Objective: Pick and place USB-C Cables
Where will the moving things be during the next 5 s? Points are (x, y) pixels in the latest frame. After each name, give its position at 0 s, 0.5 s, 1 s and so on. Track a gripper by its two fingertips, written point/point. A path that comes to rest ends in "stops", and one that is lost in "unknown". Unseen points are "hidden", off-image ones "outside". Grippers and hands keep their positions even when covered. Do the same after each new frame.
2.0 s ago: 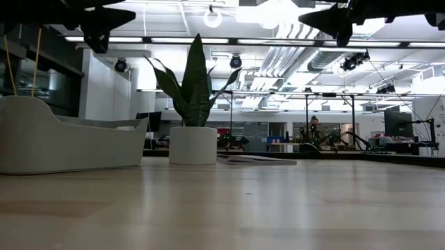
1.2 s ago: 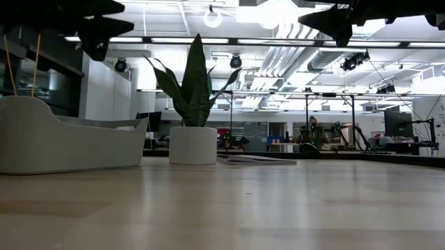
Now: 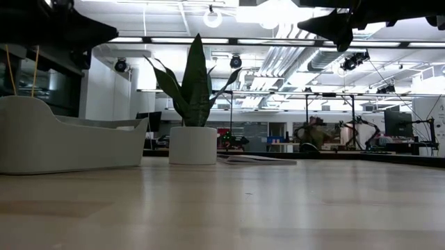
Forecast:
robot's left gripper: (118, 34)/(117, 33) (113, 51)/(113, 51) (108, 47)/(108, 47) stops
robot's right gripper: (299, 2)/(297, 24) (299, 1)/(296, 23) (299, 1)/(296, 24) (300, 4)/(298, 26) (323, 31)/(323, 33) (340, 34)/(340, 35) (340, 53)/(340, 53) (349, 58)/(349, 58) (350, 79)/(350, 79) (351, 86)/(351, 86) (352, 85)/(352, 85)

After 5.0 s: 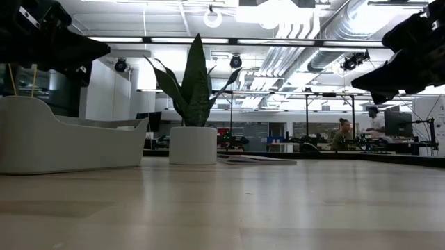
robot's left gripper: (108, 49)/(108, 49) (104, 41)/(104, 41) stops
robot's right gripper: (352, 85)/(352, 85) (354, 59)/(354, 59) (357, 47)/(357, 47) stops

